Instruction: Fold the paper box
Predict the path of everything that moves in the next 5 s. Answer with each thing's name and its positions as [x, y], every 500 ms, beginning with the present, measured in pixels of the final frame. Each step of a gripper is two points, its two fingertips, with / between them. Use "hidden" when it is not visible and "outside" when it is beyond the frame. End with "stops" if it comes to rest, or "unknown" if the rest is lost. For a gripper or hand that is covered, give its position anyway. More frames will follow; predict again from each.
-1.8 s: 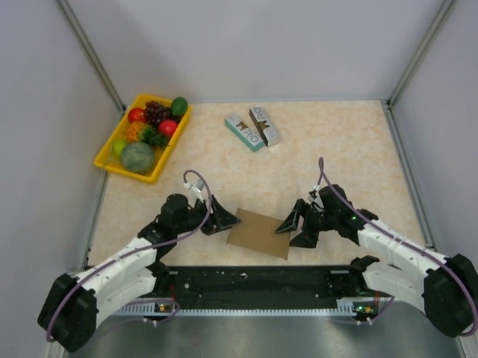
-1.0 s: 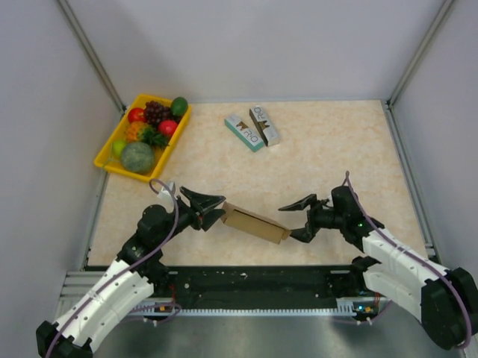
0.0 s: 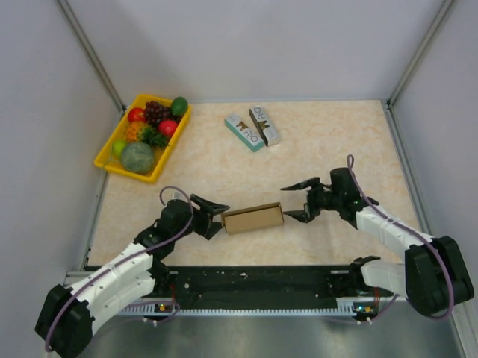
brown cardboard box: [252, 219] [253, 218] [254, 218] [255, 218] [255, 218] [256, 218] [259, 219] stops
robot's left gripper: [224, 223]/[228, 207] [222, 222]/[227, 205] [195, 207]/[206, 198] [221, 223]/[239, 227] [215, 214]/[230, 217] [220, 218]/[235, 221] [230, 219]/[238, 220] [228, 219]/[242, 220] [228, 223]/[241, 225] [226, 222]/[239, 223] [225, 223]/[235, 223]
robot's right gripper: [282, 190]/[284, 211] [285, 191]/[288, 213] [297, 178]/[310, 187] [286, 207]/[297, 203] [285, 208]/[292, 205] [284, 210]/[289, 207] [282, 212]/[284, 211] [283, 210]/[284, 209] [291, 205]/[296, 201] [283, 206]/[292, 201] [253, 222]/[253, 222]

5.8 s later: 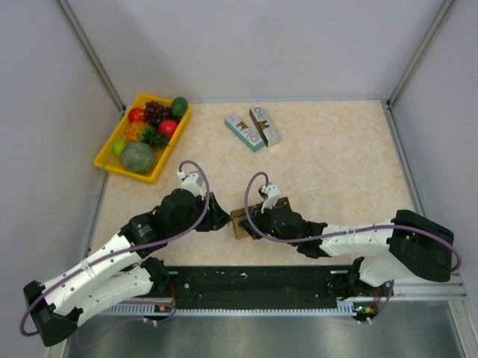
robot's left gripper: [220, 218]/[230, 217] [218, 219]/[232, 219] [222, 221]/[236, 223] [226, 223]/[236, 225] [231, 223]/[237, 224] [235, 224]/[235, 224] [235, 225]/[235, 225] [236, 224]/[236, 224] [237, 224]/[237, 224] [239, 225]/[239, 225] [239, 229]/[239, 229]
robot's right gripper: [239, 222]/[240, 222] [249, 212]/[249, 211] [290, 213]/[296, 211] [293, 212]/[299, 209] [290, 207]/[294, 205] [289, 206]/[289, 206] [287, 207]/[288, 207] [289, 207]/[290, 207] stops

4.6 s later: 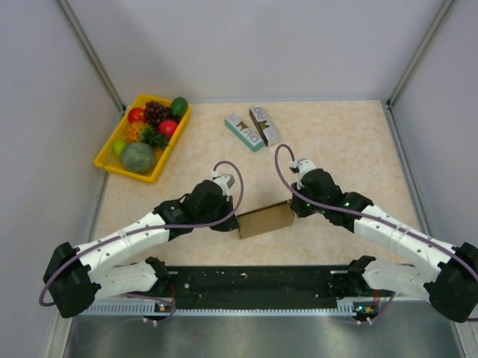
brown cardboard box: [265, 219] [266, 220] [266, 220] [265, 223] [265, 227] [267, 230] stops
robot's left gripper: [239, 226]/[239, 226] [240, 229]/[240, 229] [240, 229]/[240, 229] [239, 228]/[239, 228] [234, 230]/[234, 230] [222, 228]/[232, 230] [233, 205]/[240, 205] [246, 216]/[248, 216] [245, 221]/[249, 221] [229, 207]/[241, 209] [230, 218]/[243, 218]
robot's right gripper: [291, 206]/[292, 206] [292, 208]/[293, 208] [283, 197]/[293, 195] [256, 205]/[260, 205] [254, 206]/[257, 207] [258, 211]/[261, 212] [258, 204]/[260, 204] [265, 221]/[265, 221] [266, 219]/[267, 219] [263, 214]/[270, 213] [257, 220]/[260, 220]

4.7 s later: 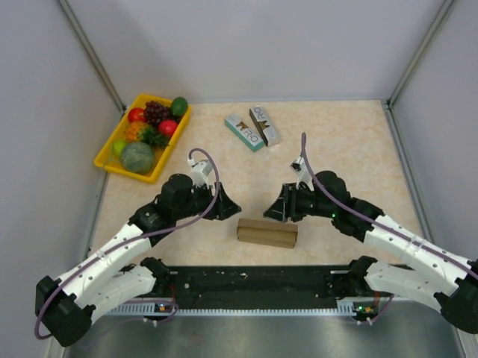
robot's left gripper: [228, 207]/[240, 208] [231, 223]/[243, 223] [233, 227]/[244, 227] [231, 232]/[241, 231] [233, 234]/[239, 234] [229, 234]/[235, 233] [225, 232]/[235, 231] [226, 233]/[235, 232] [225, 234]/[235, 233] [223, 235]/[234, 234] [217, 215]/[236, 217]
robot's right gripper: [264, 214]/[271, 212] [257, 223]/[258, 223] [259, 229]/[261, 229] [258, 227]/[260, 228] [259, 223]/[261, 224] [275, 229]/[277, 229] [274, 220]/[275, 220] [276, 232]/[278, 232] [275, 232]/[277, 232] [273, 217]/[281, 215] [286, 220]/[305, 223]

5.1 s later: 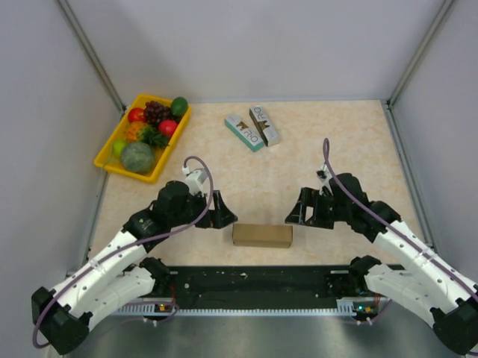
brown cardboard box: [262, 236] [262, 236] [261, 232] [268, 188] [264, 196] [259, 205] [259, 208] [255, 207] [244, 208] [241, 207] [231, 204]
robot's left gripper: [217, 217]/[236, 218] [230, 224]/[246, 225] [233, 223]/[243, 224] [251, 171]/[260, 172] [241, 191]/[254, 194] [217, 203]/[237, 205] [229, 210]/[243, 209] [232, 223]/[243, 222] [229, 229]/[244, 229] [199, 208]/[220, 207] [184, 202]/[205, 204]
robot's right gripper: [287, 220]/[305, 223] [283, 234]/[294, 234] [282, 229]/[289, 229] [287, 210]/[293, 209] [280, 223]/[288, 220] [279, 216]/[294, 213] [282, 214]/[299, 213] [271, 211]/[285, 209] [248, 184]/[263, 183] [254, 207]/[269, 212] [238, 205]/[247, 210]

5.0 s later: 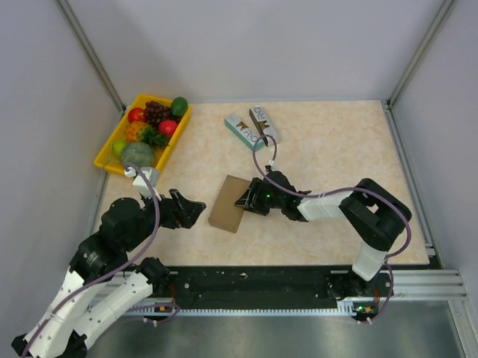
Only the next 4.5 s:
brown cardboard box: [230, 204] [185, 202] [167, 199] [167, 199] [167, 199] [166, 203] [164, 214] [160, 228] [159, 234] [158, 236]
robot's left gripper: [183, 201]/[204, 203] [172, 196]/[193, 201] [169, 199]/[188, 207] [178, 185]/[204, 187] [188, 169]/[210, 173] [175, 169]/[196, 171] [175, 192]/[187, 193] [173, 206]/[184, 206] [178, 214]/[191, 212] [175, 219]/[188, 216]
robot's right gripper: [236, 204]/[245, 208] [195, 210]/[204, 213] [165, 214]/[175, 215] [241, 218]/[254, 216] [265, 219]/[277, 216] [265, 222]/[277, 218] stops

